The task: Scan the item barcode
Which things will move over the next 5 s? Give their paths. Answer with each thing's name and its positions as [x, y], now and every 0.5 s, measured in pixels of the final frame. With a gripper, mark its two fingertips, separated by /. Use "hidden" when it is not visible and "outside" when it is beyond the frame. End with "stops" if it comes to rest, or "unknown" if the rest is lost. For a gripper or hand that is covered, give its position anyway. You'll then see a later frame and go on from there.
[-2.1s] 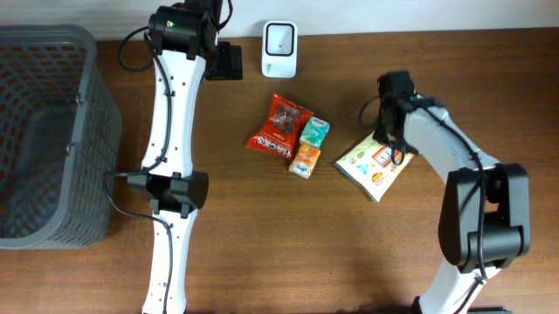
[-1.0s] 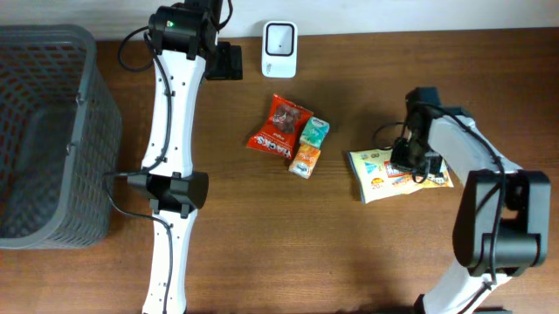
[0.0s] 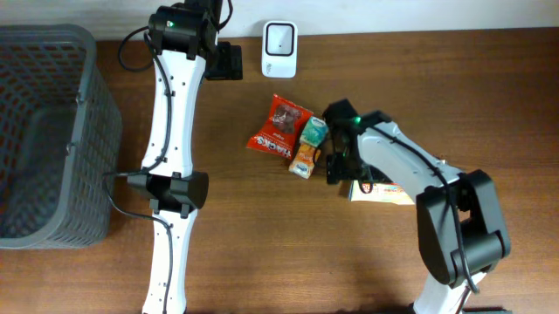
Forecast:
yellow snack bag: [398, 181] [395, 177] [355, 150] [459, 162] [328, 100] [347, 143] [375, 148] [373, 152] stops
right gripper: [333, 179]/[377, 179] [349, 173]/[359, 176] [336, 122]/[341, 129] [461, 127]/[463, 132] [339, 82]/[341, 86] [369, 116]/[370, 121] [405, 125]/[429, 134] [360, 136]/[398, 140] [349, 160]/[378, 165] [369, 147]/[399, 154] [389, 134]/[419, 142]

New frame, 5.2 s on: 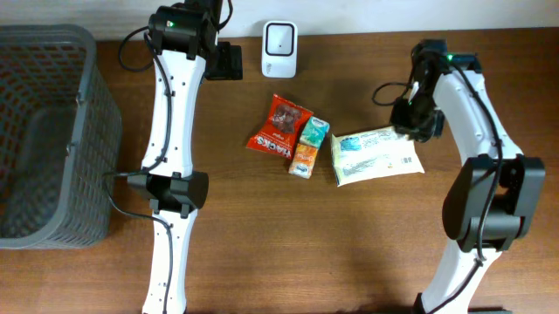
red snack packet: [280, 127] [280, 127] [280, 127] [280, 128] [280, 128] [280, 129] [247, 116] [204, 99] [179, 93] [216, 124] [227, 130]
orange tissue pack: [303, 160] [303, 160] [303, 160] [303, 161] [304, 161] [305, 161] [308, 162] [312, 163] stops
left gripper: [238, 63]/[178, 63] [238, 63]/[178, 63] [238, 63]/[178, 63] [242, 67]/[186, 68] [264, 90]/[228, 97] [286, 112]/[269, 125] [256, 106]/[246, 118] [212, 93]/[205, 102] [199, 90]/[192, 98] [283, 118]/[262, 128] [245, 106]/[232, 106]
right gripper: [397, 128]/[427, 138] [407, 107]/[450, 128] [419, 99]/[468, 126] [431, 99]/[480, 128] stops

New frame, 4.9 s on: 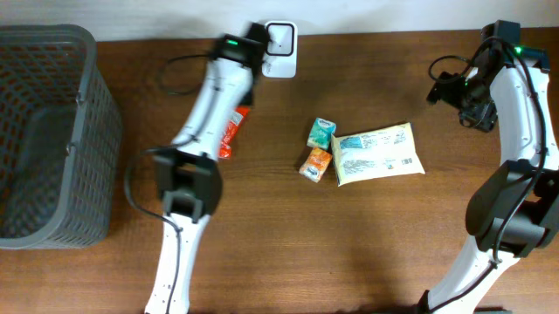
red snack packet: [224, 129] [239, 133] [252, 136] [263, 144] [268, 149] stops
left gripper: [246, 103]/[234, 103] [241, 119]/[222, 120] [256, 114]/[238, 116] [267, 113]/[249, 115] [275, 123]/[255, 125] [270, 117]/[242, 119] [245, 83]/[195, 86] [235, 70]/[176, 73] stops
right gripper: [431, 99]/[480, 128] [431, 99]/[480, 128] [431, 99]/[480, 128] [431, 99]/[480, 128] [431, 99]/[480, 128] [430, 99]/[479, 128] [427, 97]/[475, 128] [420, 115]/[463, 141] [398, 141]/[433, 168] [371, 154]/[399, 187] [374, 157]/[391, 182]

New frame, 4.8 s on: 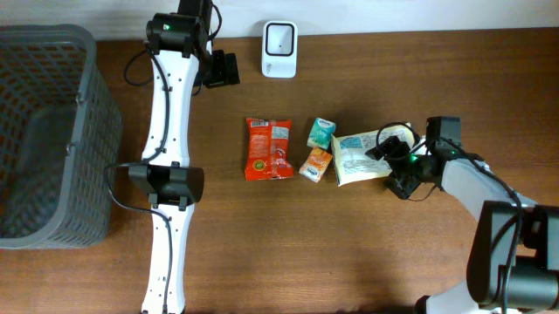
yellow snack bag: [376, 155] [374, 158] [443, 179] [418, 171] [393, 163] [376, 149] [364, 132] [365, 127] [383, 140] [393, 148] [399, 158]
right gripper: [369, 154]/[393, 188] [383, 163]/[388, 172] [454, 159]/[465, 163] [412, 155]/[428, 160] [370, 152]/[392, 157] [356, 143]/[376, 150] [361, 131]/[375, 139] [369, 131]/[380, 139] [384, 151]/[397, 156] [393, 161]/[410, 164] [386, 156]/[424, 160]

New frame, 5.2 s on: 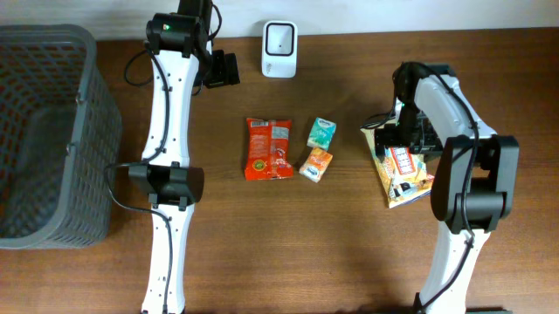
yellow snack bag: [402, 162] [364, 126] [300, 61] [281, 55] [272, 58] [267, 55] [276, 39] [275, 29] [270, 29] [280, 28] [277, 44]
right gripper: [380, 152]/[431, 157] [355, 124]/[372, 130] [288, 71]/[294, 78] [278, 59]/[283, 68] [269, 59]/[275, 68] [260, 58]/[266, 67] [268, 44]/[273, 51] [270, 29]/[276, 37] [267, 27]/[273, 36] [281, 25]/[287, 33] [271, 41]/[276, 49]

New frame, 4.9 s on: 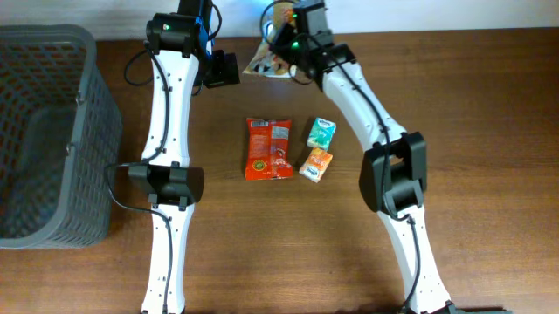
yellow snack bag: [276, 44] [328, 56] [519, 96] [529, 142] stops
red snack packet: [269, 150] [269, 150] [269, 150] [269, 150] [269, 150] [269, 150] [277, 151] [317, 157] [357, 162] stops
right gripper: [272, 40]/[277, 48] [322, 52]/[327, 60] [521, 84]/[528, 94] [521, 122]/[543, 141] [420, 85]/[460, 110] [290, 127]/[334, 135] [271, 142]/[310, 148] [317, 135]/[347, 139] [363, 127]/[384, 130] [375, 144]/[405, 152] [378, 145]/[404, 155]

